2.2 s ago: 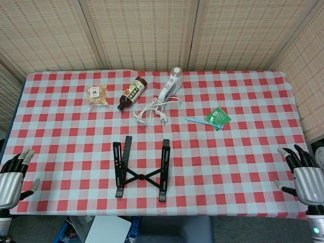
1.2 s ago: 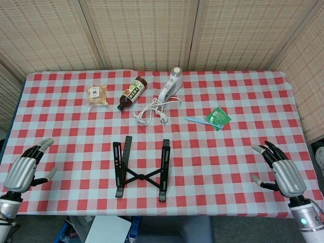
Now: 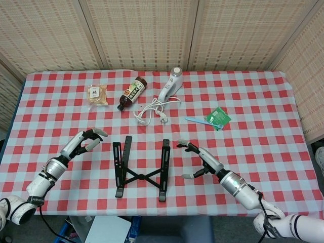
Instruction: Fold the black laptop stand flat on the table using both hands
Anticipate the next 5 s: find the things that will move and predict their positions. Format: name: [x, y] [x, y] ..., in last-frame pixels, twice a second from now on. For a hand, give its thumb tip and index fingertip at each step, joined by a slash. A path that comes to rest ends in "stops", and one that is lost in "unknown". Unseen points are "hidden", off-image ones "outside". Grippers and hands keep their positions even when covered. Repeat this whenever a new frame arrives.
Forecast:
black folding laptop stand: [142, 170] [142, 170] [141, 172] [140, 174] stops
left robot hand: [99, 140]/[107, 135] [108, 144]/[117, 141] [111, 154]/[122, 152] [110, 173]/[123, 170] [109, 191]/[122, 185] [110, 191]/[123, 186] [111, 192]/[123, 186] [111, 192]/[123, 186] [109, 189]/[121, 177] [108, 192]/[119, 173] [111, 196]/[120, 179]
right robot hand: [182, 176]/[178, 141] [167, 178]/[161, 143] [164, 188]/[154, 151] [167, 201]/[153, 164] [169, 213]/[153, 174] [165, 214]/[150, 176] [166, 216]/[153, 178] [167, 216]/[155, 179] [171, 208]/[159, 169] [177, 192]/[166, 151] [181, 183]/[171, 142]

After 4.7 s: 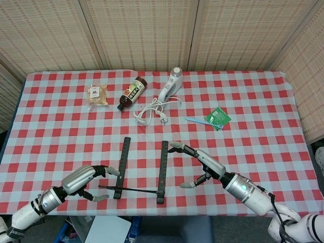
left robot hand: [108, 196]/[119, 174] [112, 196]/[121, 182] [113, 193]/[119, 182] [114, 190]/[118, 183] [115, 190]/[118, 184] [115, 190]/[117, 184] stops
right robot hand: [180, 185]/[169, 143] [182, 181]/[172, 142] [183, 181]/[174, 141] [184, 179]/[176, 140] [184, 178]/[177, 138] [184, 178]/[176, 139] [184, 179]/[176, 140] [183, 188]/[172, 152] [179, 195]/[172, 177] [168, 200]/[164, 187] [165, 198]/[163, 189]

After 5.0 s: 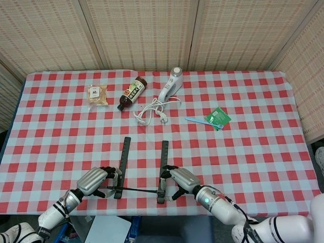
black folding laptop stand: [140, 177] [140, 177] [140, 177] [141, 177] [141, 176] [142, 171] stops
left robot hand: [115, 190]/[115, 186] [115, 190]/[115, 186] [115, 190]/[116, 186] [115, 191]/[121, 177] [108, 191]/[118, 165] [96, 183]/[105, 156] [93, 166]/[104, 141] [104, 153]/[118, 131] [114, 156]/[130, 134] [118, 157]/[133, 135] [118, 158]/[133, 136]
right robot hand: [165, 198]/[163, 189] [165, 198]/[163, 190] [165, 198]/[163, 191] [166, 199]/[159, 184] [162, 197]/[152, 164] [162, 174]/[160, 137] [172, 165]/[167, 128] [175, 178]/[151, 154] [169, 176]/[149, 160] [166, 175]/[148, 163] [164, 175]/[144, 162]

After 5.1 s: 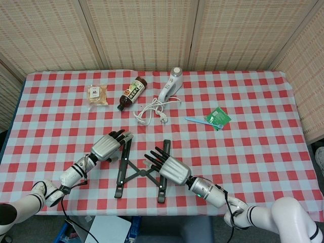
left robot hand: [118, 158]/[133, 136] [118, 160]/[134, 137] [122, 163]/[137, 139] [126, 165]/[141, 140] [119, 160]/[131, 134] [108, 155]/[117, 127] [101, 152]/[108, 124] [96, 152]/[102, 123] [91, 151]/[98, 122] [86, 150]/[93, 122] [84, 150]/[90, 121]
right robot hand: [163, 175]/[143, 161] [160, 174]/[141, 162] [157, 172]/[141, 163] [153, 172]/[130, 160] [152, 175]/[128, 165] [152, 178]/[128, 170] [153, 180]/[126, 175] [153, 181]/[124, 176] [153, 181]/[123, 177] [151, 181]/[124, 177] [149, 178]/[128, 173]

